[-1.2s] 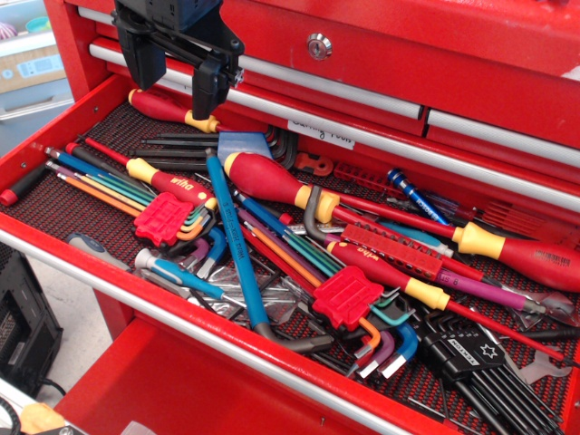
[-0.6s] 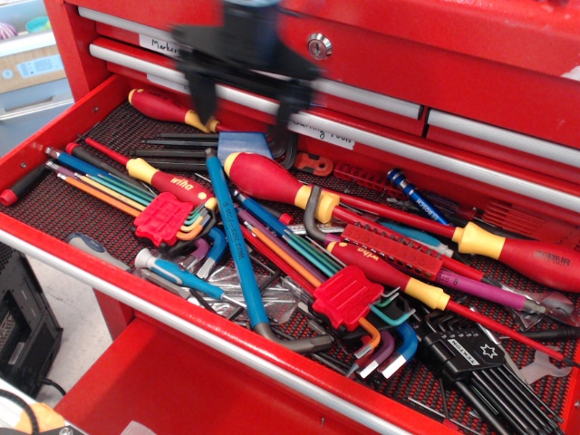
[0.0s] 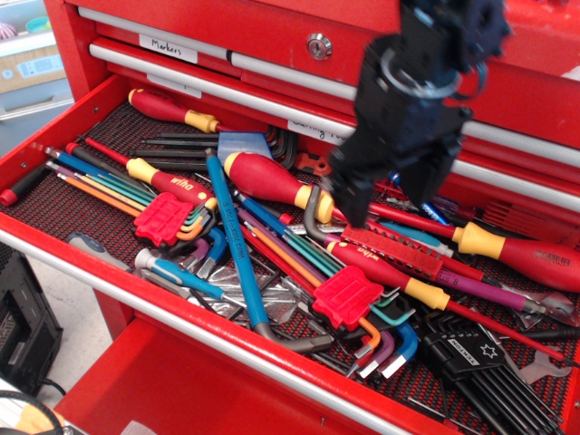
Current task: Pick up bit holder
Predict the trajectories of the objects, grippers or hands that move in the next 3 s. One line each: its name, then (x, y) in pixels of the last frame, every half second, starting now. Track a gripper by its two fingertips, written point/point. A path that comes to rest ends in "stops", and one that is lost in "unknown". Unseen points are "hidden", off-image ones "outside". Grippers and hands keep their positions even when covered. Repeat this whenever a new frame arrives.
red bit holder: (391, 249) (391, 249) (391, 249) (393, 248) (395, 245) (383, 222) (370, 199)
black robot gripper: (357, 226)/(420, 204) (408, 256)/(444, 219) (423, 271)/(449, 235) (423, 281)/(445, 251) (422, 279)/(435, 258) (414, 265)/(429, 242) (405, 250)/(422, 227)

